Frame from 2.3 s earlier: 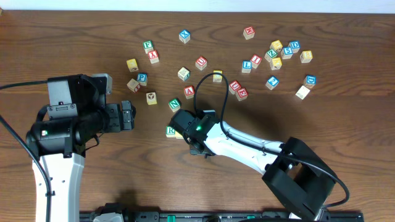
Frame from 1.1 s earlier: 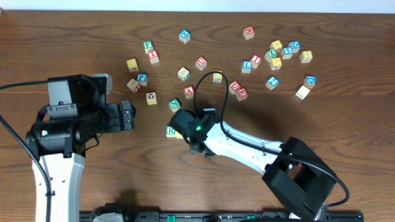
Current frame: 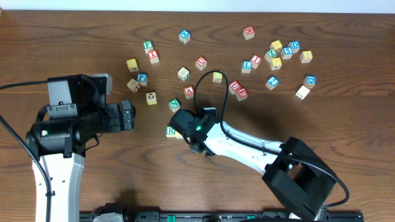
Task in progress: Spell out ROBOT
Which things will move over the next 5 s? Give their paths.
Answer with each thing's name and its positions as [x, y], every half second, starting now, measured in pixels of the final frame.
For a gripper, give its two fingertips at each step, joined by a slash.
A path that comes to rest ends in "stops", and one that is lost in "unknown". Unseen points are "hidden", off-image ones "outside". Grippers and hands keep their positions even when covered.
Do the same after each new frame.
right gripper: [199, 139]/[204, 139] [200, 142]/[205, 142] [211, 143]/[215, 143] [216, 139]/[220, 139] [213, 134]/[218, 134] [208, 127]/[212, 128] [200, 121]/[204, 122] [191, 119]/[196, 119] [187, 120]/[192, 121] [183, 122]/[188, 122] [180, 124]/[184, 124]

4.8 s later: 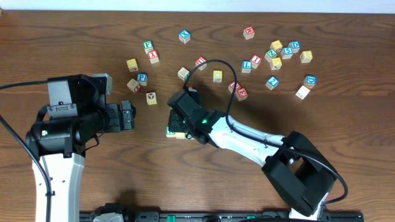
right gripper: [181, 123]/[185, 123] [178, 125]/[182, 125] [177, 126]/[181, 126] [183, 121]/[188, 121] [189, 117]/[194, 118] [196, 114]/[200, 115] [209, 114]/[213, 115] [222, 118]/[226, 120] [222, 123]/[226, 125] [218, 125]/[223, 126] [217, 126]/[221, 127]

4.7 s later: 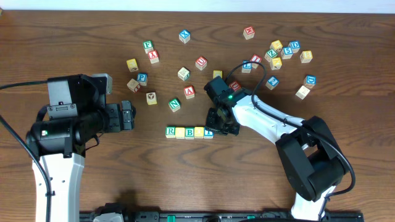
left gripper: [135, 110]/[135, 114] [135, 110]/[135, 114] [135, 110]/[135, 114] [135, 110]/[135, 114] [135, 110]/[135, 114] [135, 110]/[135, 114] [135, 110]/[135, 114] [123, 114]/[132, 118] [99, 132]/[134, 137] [89, 124]/[133, 130] [83, 114]/[131, 123]
right gripper: [217, 126]/[222, 127] [217, 126]/[221, 127] [225, 124]/[229, 125] [236, 121]/[240, 123] [241, 118]/[244, 118] [244, 115]/[247, 113] [248, 112]/[251, 108] stops

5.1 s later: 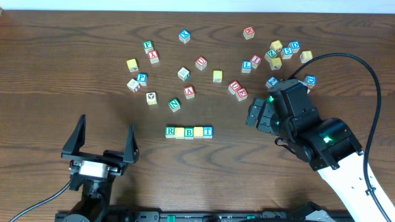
left gripper: [83, 114]/[131, 123] [99, 118]/[140, 126] [112, 121]/[147, 128] stops
right gripper: [248, 112]/[251, 108] [248, 112]/[251, 108] [248, 112]/[251, 108] [248, 112]/[251, 108] [251, 108]/[258, 105] [265, 102]/[293, 96] [278, 113]/[326, 100] [267, 131]/[312, 116] [256, 136]/[293, 120] [257, 136]/[293, 120] [264, 134]/[302, 120]

